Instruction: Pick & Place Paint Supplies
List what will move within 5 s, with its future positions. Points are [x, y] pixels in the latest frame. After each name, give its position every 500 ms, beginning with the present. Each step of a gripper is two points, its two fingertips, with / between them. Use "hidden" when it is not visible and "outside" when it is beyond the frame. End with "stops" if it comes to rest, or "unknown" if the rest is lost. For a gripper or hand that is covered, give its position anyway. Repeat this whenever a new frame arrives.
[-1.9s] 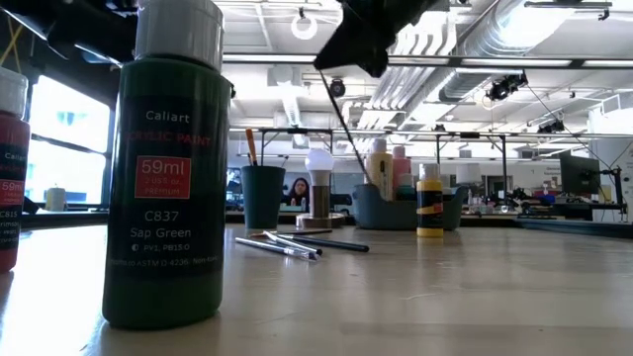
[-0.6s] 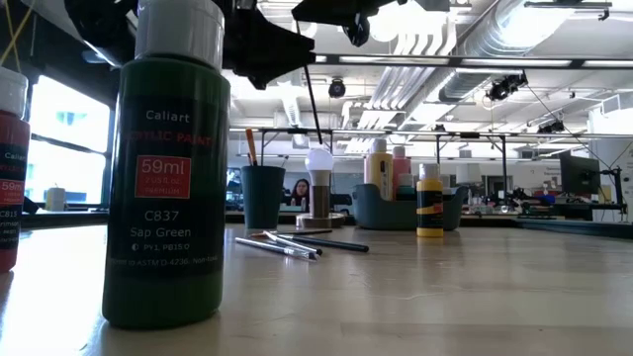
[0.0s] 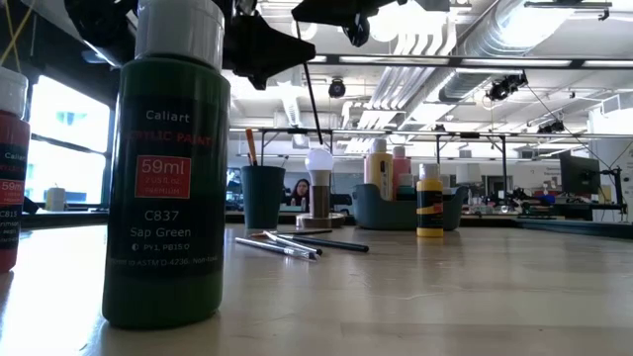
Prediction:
thin black paintbrush: [309, 82] [309, 82] [309, 84] [294, 85] [271, 115] [262, 156] [269, 188] stops
robot's left gripper: [315, 30]/[315, 26] [315, 29]/[315, 28] [315, 32]/[314, 31] [302, 38]/[302, 38] [266, 59]/[266, 59] [268, 113]/[268, 113] [272, 147]/[272, 147] [270, 149]/[272, 148] [273, 145]/[275, 144] [273, 131]/[278, 127] [255, 76]/[259, 69]
robot's right gripper: [295, 15]/[295, 15] [295, 15]/[295, 15] [294, 11]/[294, 12] outside/[332, 4] outside/[355, 4] [338, 26]/[338, 37] stops

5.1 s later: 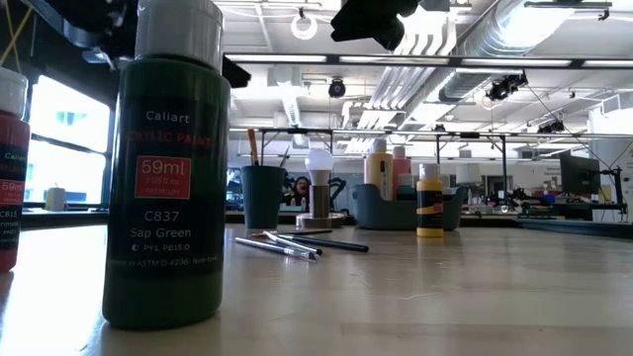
robot's left gripper: [246, 67]/[249, 60] [228, 53]/[229, 42] [229, 51]/[225, 38] [183, 10]/outside outside [158, 8]/outside [160, 14]/[143, 3] stops
robot's right gripper: [335, 26]/[335, 37] [342, 35]/[342, 46] [354, 26]/[352, 39] [351, 16]/[349, 30] [324, 46]/[324, 58] [359, 85]/[362, 89] [404, 126]/[412, 130] [405, 126]/[417, 134] [408, 142]/[423, 148] [419, 160]/[434, 164] [418, 173]/[430, 176]

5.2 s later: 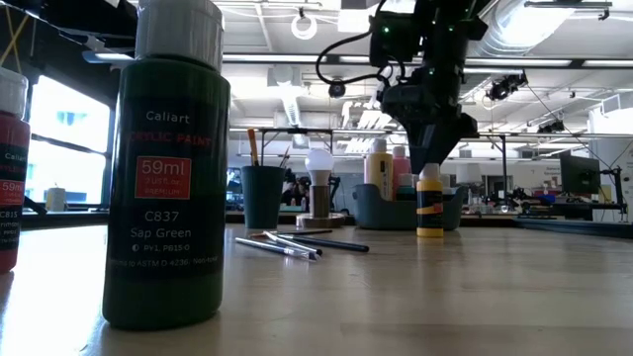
small yellow paint bottle: [429, 201] [429, 201] [430, 201] [430, 201] [430, 201] [429, 196] [428, 173] [433, 141] [437, 135] [437, 145] [436, 157]
robot's left gripper: [161, 17]/[144, 5] [161, 17]/[144, 5] [161, 17]/[144, 5] [161, 17]/[144, 5] [161, 17]/[144, 5] [161, 17]/[144, 5] [161, 17]/[144, 5] [161, 17]/[144, 5] [161, 17]/[144, 5] [169, 23]/[156, 14] [170, 24]/[158, 16]
robot's right gripper: [418, 173]/[429, 176] [421, 173]/[430, 176] [421, 172]/[432, 176] [423, 173]/[434, 177] [425, 173]/[432, 176] [426, 173]/[432, 176] [426, 143]/[433, 147] [436, 114]/[444, 118] [438, 113]/[447, 116] [438, 121]/[447, 124] [434, 147]/[443, 150]

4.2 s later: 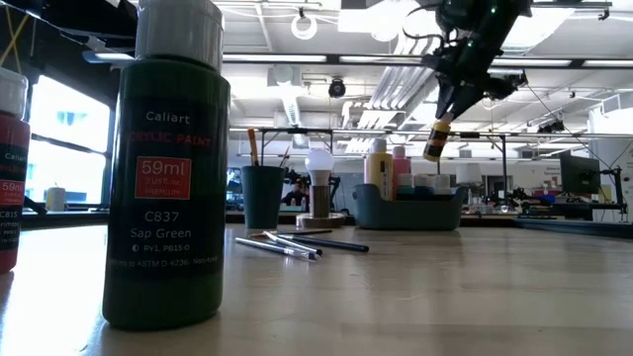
small yellow paint bottle: [438, 137] [437, 150] [436, 162] hidden hidden hidden hidden hidden hidden hidden hidden
robot's left gripper: [162, 17]/[146, 6] [169, 23]/[156, 15] [170, 25]/[159, 17] [170, 25]/[159, 17] [170, 25]/[159, 17] [170, 25]/[158, 17] [170, 25]/[158, 17] [168, 29]/[156, 22] [164, 39]/[152, 31] [164, 40]/[152, 32] [168, 42]/[158, 35]
robot's right gripper: [440, 117]/[449, 120] [439, 134]/[448, 137] [433, 152]/[442, 155] [432, 167]/[441, 169] [430, 180]/[440, 182] [424, 177]/[436, 180] [424, 161]/[436, 164] [428, 101]/[434, 106] [395, 93]/[396, 94] [409, 69]/[409, 70] [405, 81]/[405, 81]

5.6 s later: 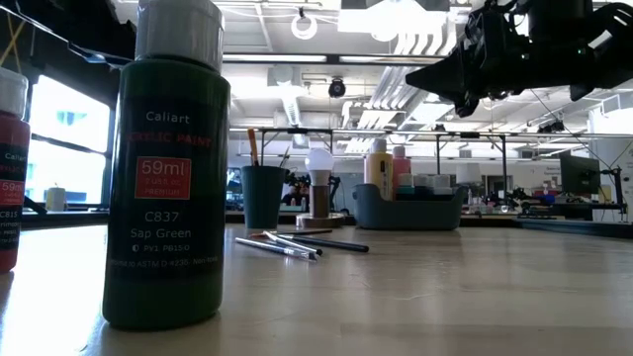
robot's left gripper: [168, 44]/[160, 36] [170, 48]/[165, 43] [167, 43]/[161, 37] [122, 12]/[112, 6] [122, 55]/[95, 50] [41, 43]/outside [63, 74]/outside [72, 92]/outside [90, 104]/outside [71, 64]/outside [79, 61]/outside
robot's right gripper: [405, 80]/[405, 80] [405, 82]/[405, 82] [405, 78]/[405, 78] [406, 91]/[406, 91] [407, 100]/[407, 100] [408, 102]/[408, 102] [408, 105]/[408, 105] [409, 106]/[409, 106] stops

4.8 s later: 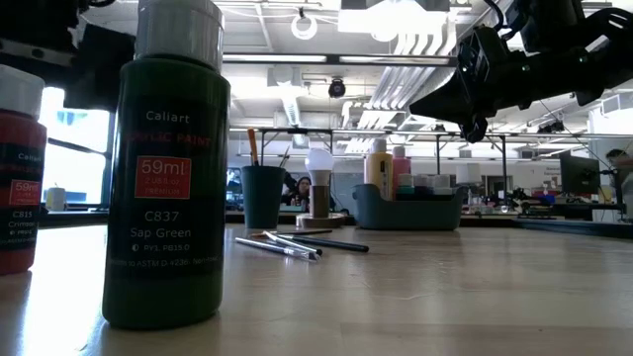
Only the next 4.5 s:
red paint bottle: [17, 171] [17, 171] [17, 171] [17, 171] [16, 171] [14, 171] [8, 162] [84, 171] [216, 131] [286, 127]
robot's left gripper: [56, 48]/outside [70, 65]/outside [86, 87]/outside [77, 112]/outside [70, 79]/outside [30, 65]/outside [23, 64]/outside [135, 88]/[91, 72] [255, 55]/[243, 47] [322, 64]/[323, 54]

